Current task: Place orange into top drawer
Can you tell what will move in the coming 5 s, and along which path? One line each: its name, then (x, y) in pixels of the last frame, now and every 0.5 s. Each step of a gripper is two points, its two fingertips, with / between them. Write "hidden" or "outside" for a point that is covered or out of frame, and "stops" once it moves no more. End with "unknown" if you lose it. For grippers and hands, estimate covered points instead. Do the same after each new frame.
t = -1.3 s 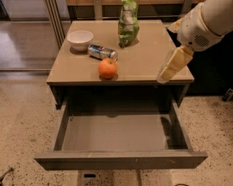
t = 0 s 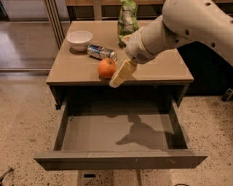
orange: (108, 68) (108, 68) (108, 68) (108, 68) (108, 68) (108, 68) (108, 68) (107, 69) (107, 69) (105, 73) (106, 79)
robot gripper with yellow fingers: (113, 85)/(122, 39) (108, 89)/(117, 43) (106, 88)/(115, 44) (106, 87)/(116, 46) (106, 85)/(114, 51) (105, 81)/(110, 56) (104, 77)/(108, 60) (104, 77)/(108, 60) (104, 77)/(107, 61) (104, 82)/(106, 64) (105, 88)/(107, 69)

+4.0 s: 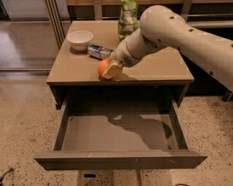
orange: (107, 69) (105, 73) (106, 79) (109, 86) (112, 93) (119, 112) (123, 123) (126, 128) stops
robot gripper with yellow fingers: (104, 77)/(107, 61) (104, 82)/(106, 64) (105, 88)/(107, 69) (108, 95)/(110, 74) (111, 102)/(112, 80) (118, 123)/(120, 100) (123, 134)/(124, 112) (126, 138)/(127, 117) (127, 138)/(127, 117) (126, 136)/(127, 116) (126, 136)/(126, 116)

